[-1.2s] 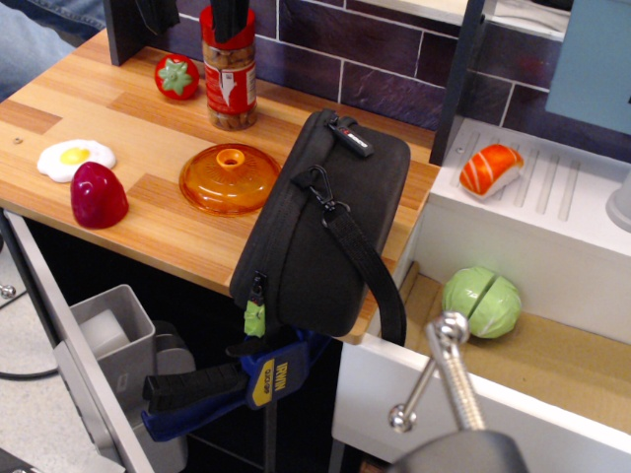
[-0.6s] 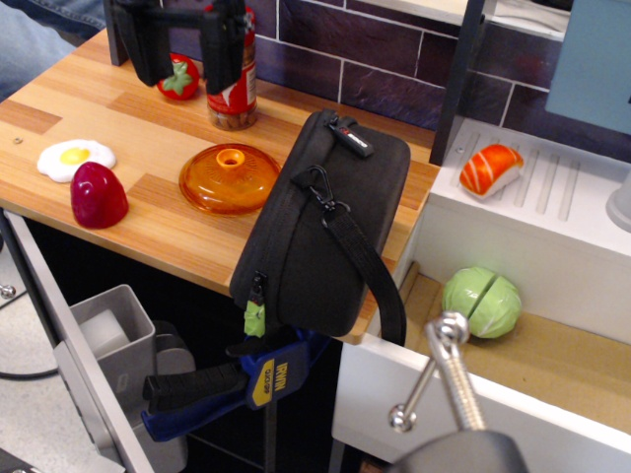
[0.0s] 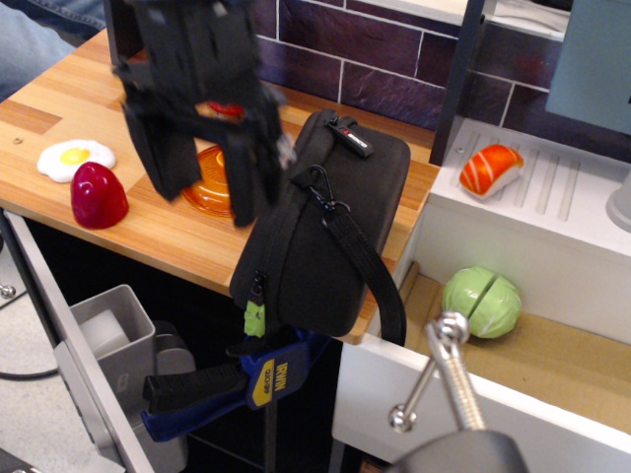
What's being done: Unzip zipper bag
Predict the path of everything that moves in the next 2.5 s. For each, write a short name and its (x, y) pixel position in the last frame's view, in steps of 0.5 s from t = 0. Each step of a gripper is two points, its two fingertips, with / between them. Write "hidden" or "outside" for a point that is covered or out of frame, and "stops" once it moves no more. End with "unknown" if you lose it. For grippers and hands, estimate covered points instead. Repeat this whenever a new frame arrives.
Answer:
green zipper pull: (255, 315) (255, 315) (255, 315) (258, 313) (271, 266) (282, 219)
black robot gripper: (171, 197)/(244, 224) (185, 288)/(258, 331) (201, 323)/(260, 358) (233, 323)/(254, 335) (257, 268)/(269, 273) (274, 213)/(287, 217)

